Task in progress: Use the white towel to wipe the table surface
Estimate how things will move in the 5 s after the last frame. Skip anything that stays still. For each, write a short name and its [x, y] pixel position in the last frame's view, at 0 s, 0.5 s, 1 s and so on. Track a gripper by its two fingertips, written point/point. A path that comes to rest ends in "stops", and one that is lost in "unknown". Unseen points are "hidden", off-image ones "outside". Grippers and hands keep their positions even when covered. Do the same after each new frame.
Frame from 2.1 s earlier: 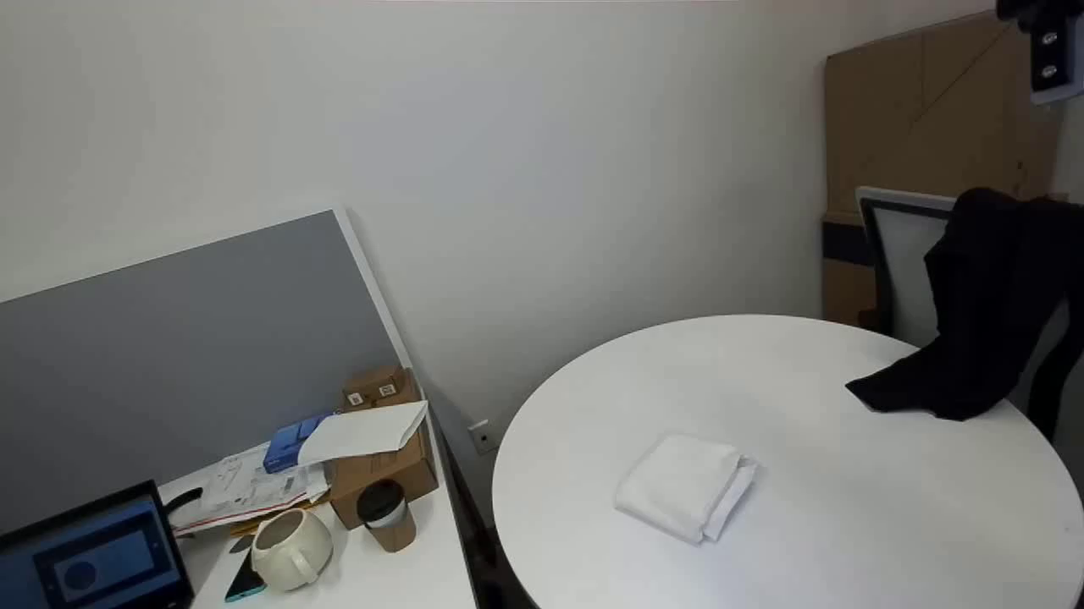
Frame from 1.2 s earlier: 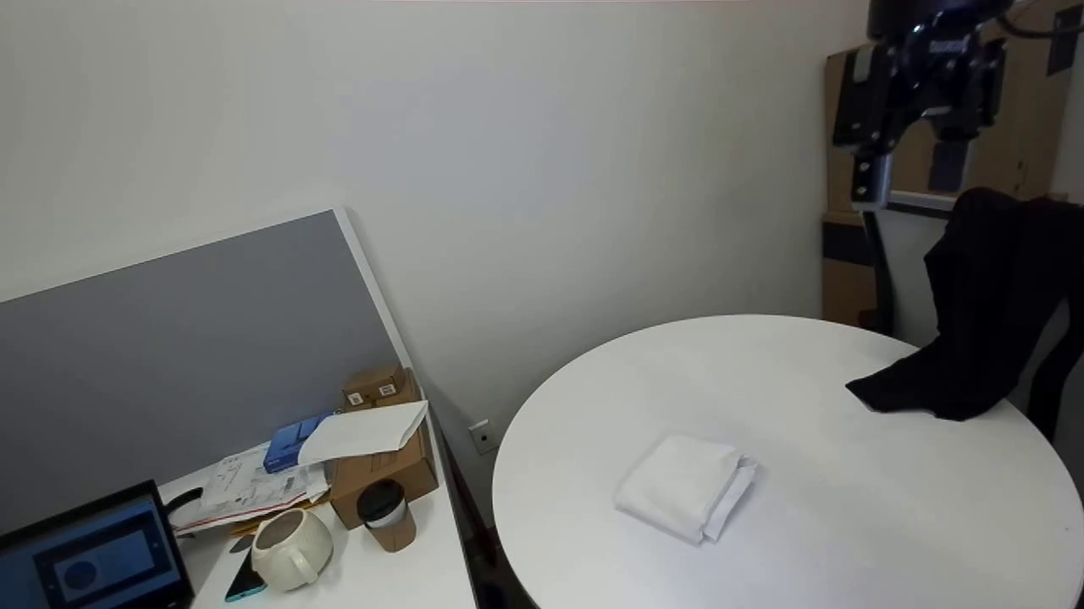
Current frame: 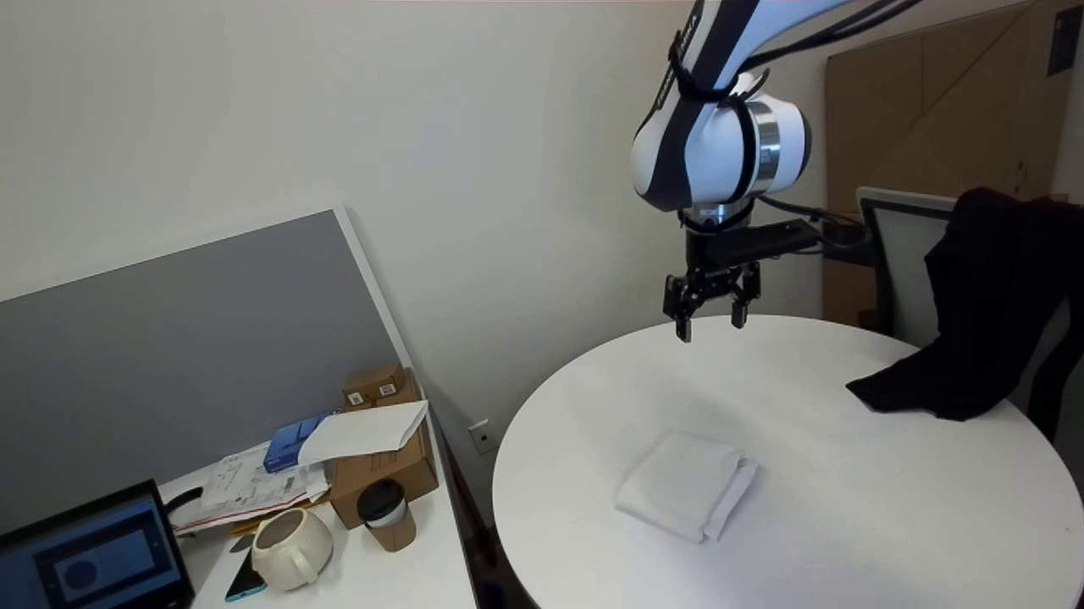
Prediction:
gripper: [736, 326]/[688, 341] [734, 393]/[687, 408] [729, 407]/[686, 428] [724, 437]/[684, 464] [749, 423]/[706, 448] [720, 416]/[678, 440] [714, 439]/[674, 466] [703, 463]/[673, 487] [689, 470]/[680, 477] [684, 472]/[677, 478] [685, 459]/[656, 481]

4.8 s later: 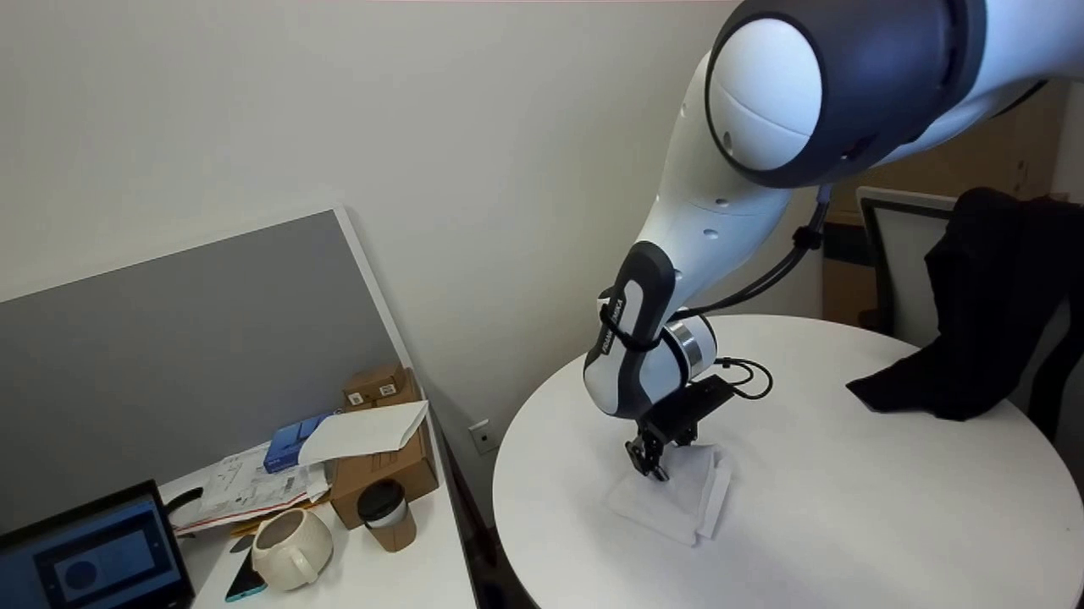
white towel: [672, 492] [671, 493] [667, 499] [666, 503] [671, 503] [688, 482] [705, 462] [724, 447] [744, 460] [700, 499] [655, 537]
gripper: [685, 465]/[664, 481] [680, 458]/[643, 485] [673, 466]/[636, 494] [668, 461]/[636, 486] [679, 486]/[669, 495] [681, 498]/[681, 499] [684, 469]/[683, 469] [741, 437]/[740, 438] [764, 458]/[764, 458] [756, 529]/[755, 529] [681, 563]/[681, 564]

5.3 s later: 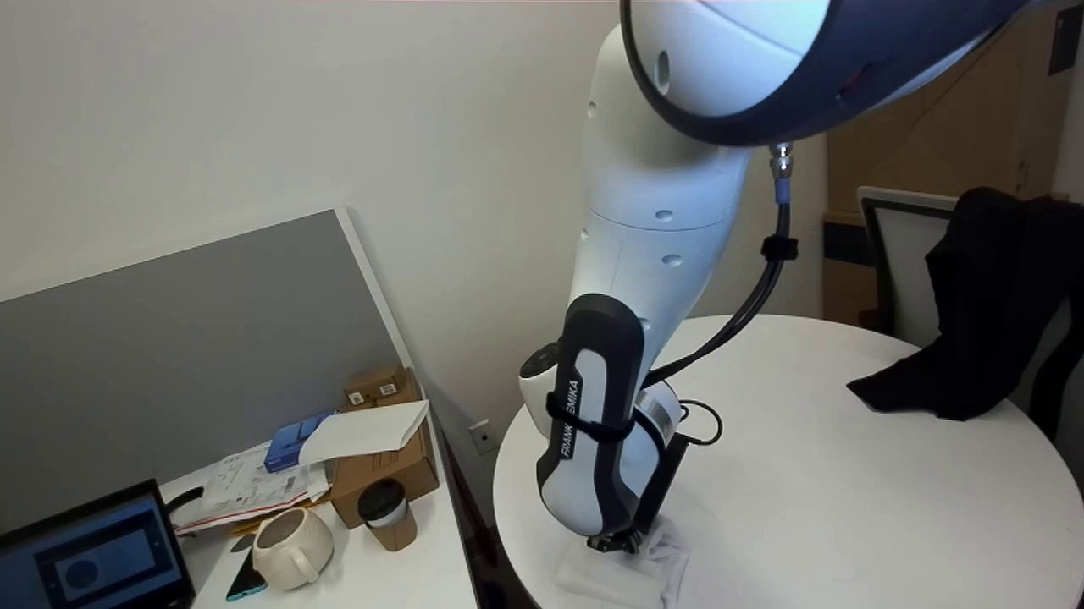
white towel: [625, 563] [646, 491] [699, 450] [747, 433] [774, 465] [761, 513] [709, 549] [670, 545] [647, 494] [692, 458] [728, 442]
gripper: [632, 550]/[632, 551] [646, 480]/[645, 481] [711, 421]/[711, 421] [777, 426]/[777, 426] [809, 457]/[809, 457] [812, 510]/[812, 510] [766, 534]/[766, 535] [669, 540]/[669, 541] [655, 465]/[655, 466] [715, 432]/[715, 432] [785, 430]/[784, 430]

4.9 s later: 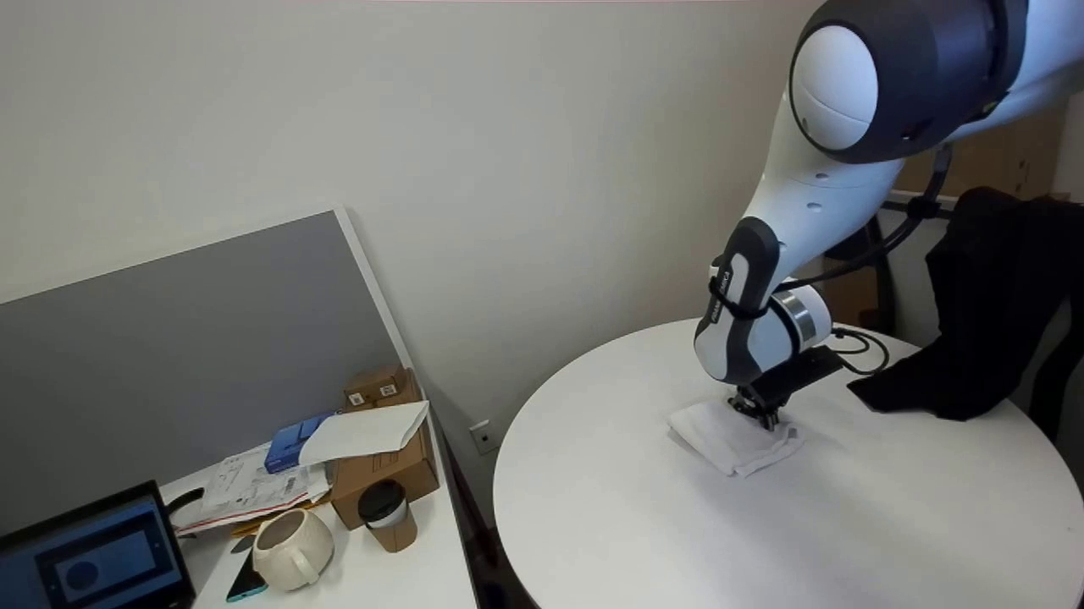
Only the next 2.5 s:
white towel: [733, 433] [712, 465] [692, 496] [674, 522] [669, 529] [669, 529]
gripper: [770, 427]/[769, 428] [796, 456]/[796, 456] [733, 497]/[733, 497] [727, 492]/[708, 507] [720, 502]/[674, 529] [717, 514]/[659, 540]

